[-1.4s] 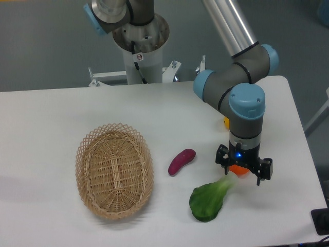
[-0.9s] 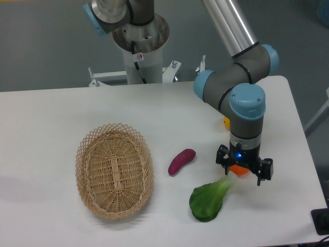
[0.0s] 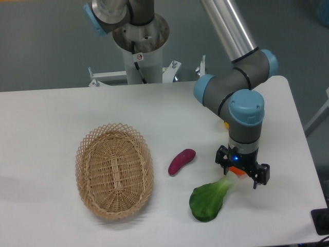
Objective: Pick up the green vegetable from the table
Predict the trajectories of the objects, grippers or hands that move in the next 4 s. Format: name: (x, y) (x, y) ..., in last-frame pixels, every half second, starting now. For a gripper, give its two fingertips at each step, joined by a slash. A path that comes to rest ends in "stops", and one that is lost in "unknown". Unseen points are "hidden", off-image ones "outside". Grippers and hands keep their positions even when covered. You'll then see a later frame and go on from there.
green leafy vegetable: (210, 199) (210, 199) (210, 199) (210, 199) (218, 202) (216, 195) (195, 174) (191, 168) (191, 167)
gripper: (254, 186)/(227, 173) (239, 181)/(216, 166) (237, 184)/(215, 169) (234, 187)/(217, 176) (231, 185)/(223, 179) (240, 179)/(232, 174) (214, 153)/(205, 147) (213, 150)/(204, 144) (214, 149)/(205, 144)

